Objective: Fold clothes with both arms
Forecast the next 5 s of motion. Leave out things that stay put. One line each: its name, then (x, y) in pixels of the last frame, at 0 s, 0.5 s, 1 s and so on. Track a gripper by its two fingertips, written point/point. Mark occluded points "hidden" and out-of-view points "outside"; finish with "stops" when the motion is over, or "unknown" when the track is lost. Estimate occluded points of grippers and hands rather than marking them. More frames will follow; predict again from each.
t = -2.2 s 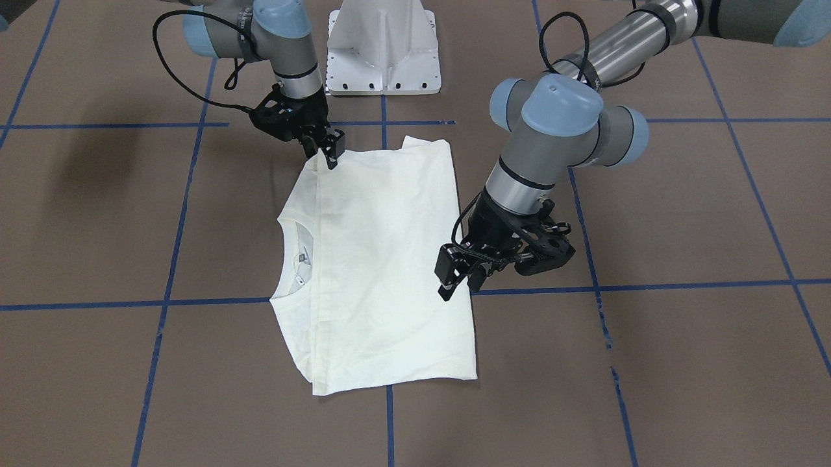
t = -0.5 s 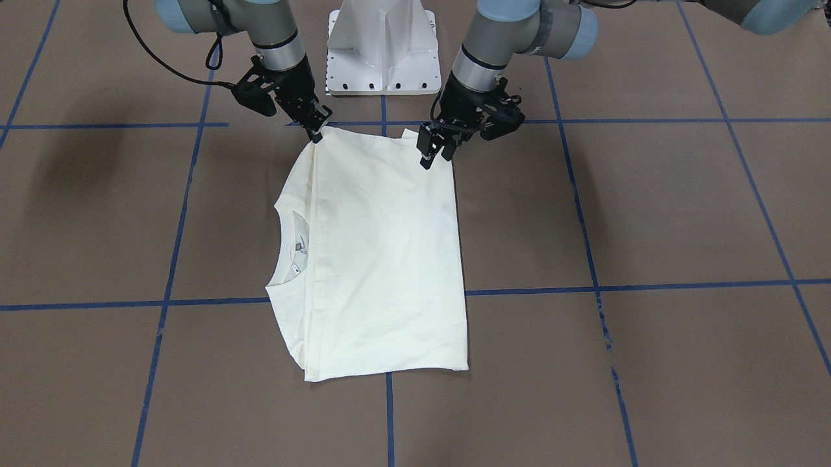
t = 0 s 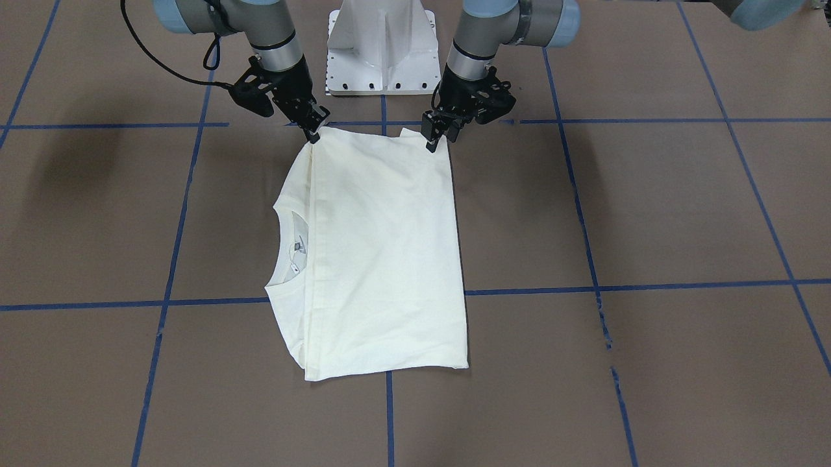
white T-shirt: (375, 256) (375, 254) (375, 252) (376, 249) (377, 235) (377, 219) (377, 237) (377, 253) (377, 266) (378, 280) (378, 288)
robot's left gripper: (450, 143)/(431, 152) (449, 138)/(431, 147) (444, 140)/(434, 145) (436, 135)/(434, 135) (426, 102)/(424, 102) (432, 101)/(430, 102) (441, 147)/(439, 147) (442, 195)/(440, 196) (440, 249)/(438, 249) (442, 286)/(440, 286) (457, 305)/(445, 306)
robot's right gripper: (315, 142)/(314, 142) (315, 142)/(314, 142) (315, 141)/(315, 141) (317, 139)/(317, 139) (325, 118)/(325, 117) (312, 120)/(312, 119) (310, 167)/(309, 166) (307, 217)/(307, 217) (305, 269)/(304, 268) (305, 301)/(305, 300) (305, 309)/(304, 308)

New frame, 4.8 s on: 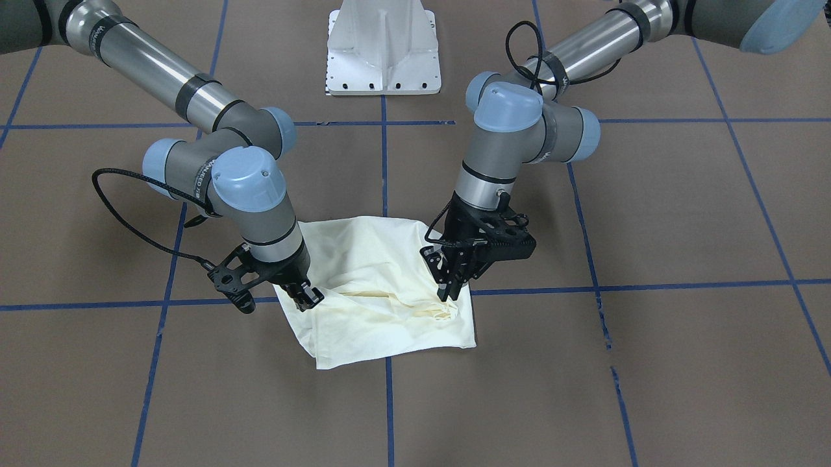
robot's left gripper: (450, 299)/(442, 299) (475, 304)/(450, 305) (475, 289)/(475, 289) (450, 277)/(450, 277) (434, 252)/(433, 252) (426, 218)/(426, 218) (433, 196)/(433, 196) (456, 235)/(454, 234) (471, 277)/(463, 275) (474, 305)/(462, 304) (464, 312)/(448, 311)

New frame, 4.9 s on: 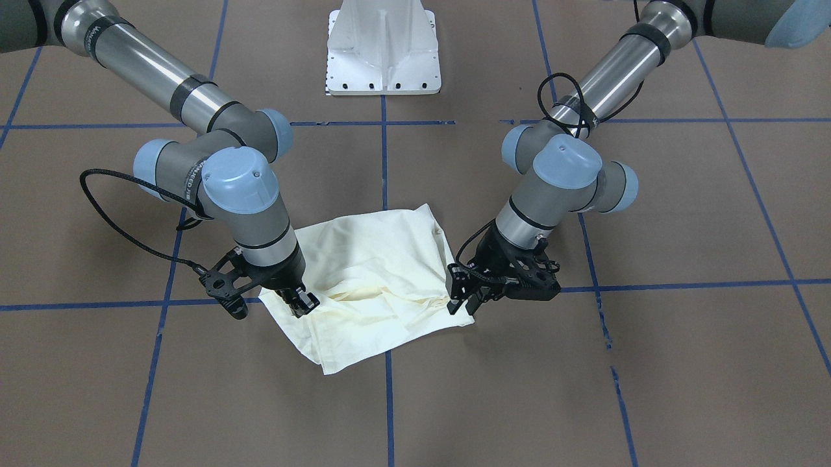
white T-shirt: (373, 284) (373, 284) (373, 284) (374, 287) (376, 292) (378, 297) stops
robot's left gripper: (466, 313)/(451, 312) (455, 302)/(432, 301) (444, 298)/(437, 297) (456, 307)/(454, 306) (471, 314)/(470, 314) (478, 326)/(471, 325) (528, 313)/(501, 309) (660, 277)/(631, 267) outside/(800, 233) outside outside
robot's right gripper: (301, 313)/(301, 313) (301, 313)/(301, 313) (302, 314)/(301, 313) (299, 318)/(299, 318) (298, 322)/(298, 322) (310, 332)/(299, 321) (294, 333)/(258, 306) (150, 302)/(104, 291) outside outside outside

